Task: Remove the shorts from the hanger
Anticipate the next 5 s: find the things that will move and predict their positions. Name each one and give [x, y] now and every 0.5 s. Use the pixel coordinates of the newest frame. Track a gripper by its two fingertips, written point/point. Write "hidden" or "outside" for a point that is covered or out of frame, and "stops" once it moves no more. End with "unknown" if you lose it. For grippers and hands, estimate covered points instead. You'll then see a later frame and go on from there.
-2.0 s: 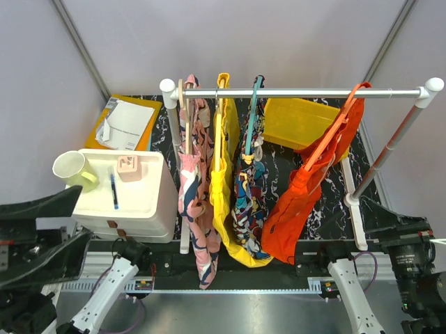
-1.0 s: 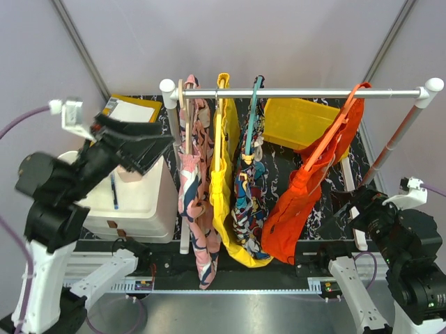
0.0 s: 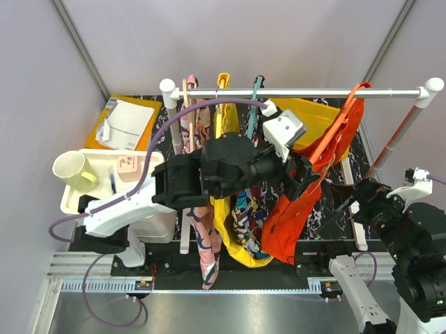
orange shorts: [307, 184] [307, 184] [307, 184] [307, 184] [305, 181] [302, 177] [299, 175] [298, 179] [298, 184] stops
orange plastic hanger: [336, 128] [336, 128] [336, 128] [336, 128] [335, 124] [334, 118] [332, 113] [327, 114] [326, 124] [328, 128] [328, 128]
robot's left gripper: [293, 145]/[318, 173] [287, 151]/[313, 178] [282, 152]/[308, 178] [283, 155]/[308, 181] [282, 156]/[307, 182] [282, 156]/[306, 182] [280, 156]/[303, 183] [280, 158]/[303, 185] [284, 153]/[304, 170] [289, 150]/[303, 161] [295, 152]/[301, 157]
robot's right gripper: [332, 184]/[357, 193] [327, 149]/[344, 158] [318, 138]/[326, 145] [313, 141]/[316, 146] [311, 143]/[311, 144] [310, 131]/[310, 132] [310, 119]/[310, 120] [307, 129]/[307, 130] [307, 136]/[307, 137] stops

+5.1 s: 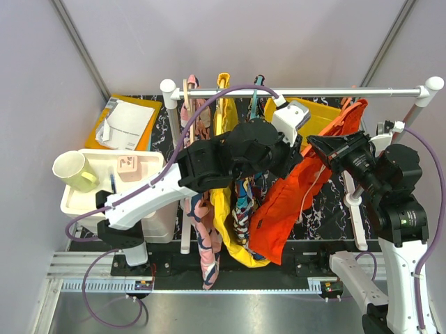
orange shorts: [298, 186] [297, 185] [294, 186] [294, 187] [293, 191] [291, 197] [293, 195] stops
orange plastic hanger: [328, 128] [325, 126] [319, 121] [322, 114] [321, 122] [317, 138] [306, 141] [300, 123] [297, 119] [295, 118] [292, 124]
robot's left gripper: [296, 153]/[301, 157] [295, 155]/[295, 156] [285, 165]/[286, 165] [284, 164]/[285, 165] [277, 148]/[295, 166] [274, 147]/[292, 168] [274, 160]/[287, 183] [232, 155]/[243, 181] [233, 154]/[245, 178] [236, 152]/[248, 177] [239, 152]/[252, 178]
robot's right gripper: [309, 137]/[309, 138] [307, 135]/[307, 136] [309, 119]/[309, 121] [314, 108]/[314, 109] [310, 112]/[310, 113] [316, 134]/[315, 136] [293, 143]/[293, 144] [291, 127]/[291, 128] [288, 126]/[288, 126] [287, 124]/[287, 125] [286, 137]/[286, 137]

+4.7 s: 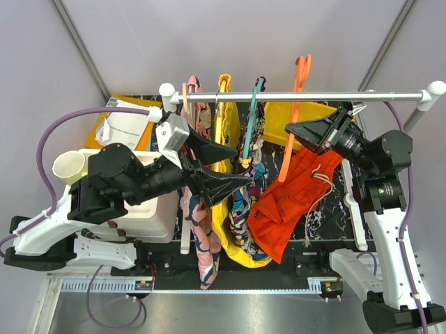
orange plastic hanger: [295, 118] [289, 130] [288, 129] [289, 127] [287, 133] [276, 136] [270, 130] [274, 121] [280, 127] [278, 139] [275, 142]
robot's left gripper: [237, 152]/[250, 177] [240, 152]/[252, 178] [248, 154]/[262, 179] [253, 154]/[268, 180] [253, 154]/[268, 179] [247, 147]/[262, 172] [246, 147]/[262, 173] [238, 146]/[254, 172] [238, 149]/[253, 174] [236, 150]/[252, 176] [233, 153]/[248, 179]
robot's right gripper: [287, 126]/[287, 127] [285, 144]/[285, 144] [283, 143]/[283, 144] [286, 140]/[286, 140] [285, 150]/[284, 150] [271, 153]/[271, 153] [266, 158]/[265, 160] [277, 172]/[283, 177] [302, 179]/[316, 196] [301, 187]/[315, 208] [290, 193]/[302, 214]

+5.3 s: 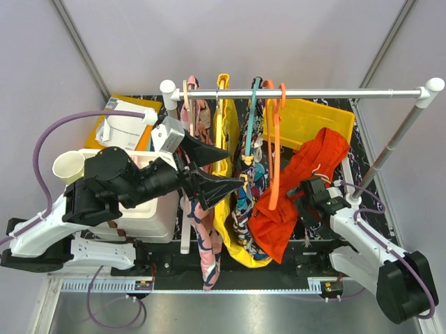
orange shorts: [294, 193] [298, 184] [300, 175] [289, 144] [297, 123] [305, 118] [308, 134] [304, 139] [302, 140] [301, 136] [305, 130]
robot's left gripper: [229, 154]/[244, 180] [225, 154]/[240, 180] [204, 147]/[221, 170] [192, 138]/[216, 159] [185, 134]/[209, 156] [186, 132]/[211, 155] [185, 131]/[209, 154] [186, 132]/[211, 154] [194, 134]/[219, 156] [204, 139]/[227, 161] [202, 139]/[225, 162]
robot's right gripper: [289, 196]/[300, 217] [289, 193]/[291, 197] [293, 169]/[293, 169] [298, 124]/[298, 124] [311, 93]/[311, 93] [328, 79]/[328, 79] [315, 95]/[315, 95] [309, 108]/[309, 108] [289, 119]/[307, 129] [292, 140]/[310, 152] [288, 147]/[305, 160]

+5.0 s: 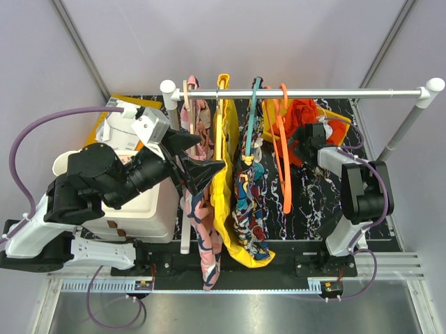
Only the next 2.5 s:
orange shorts: [305, 130] [307, 127] [302, 123] stops
robot's right gripper: [288, 148]/[305, 160] [292, 148]/[294, 150] [296, 113]/[296, 113] [292, 117]/[292, 117] [290, 117]/[303, 124] [286, 143]/[302, 154]

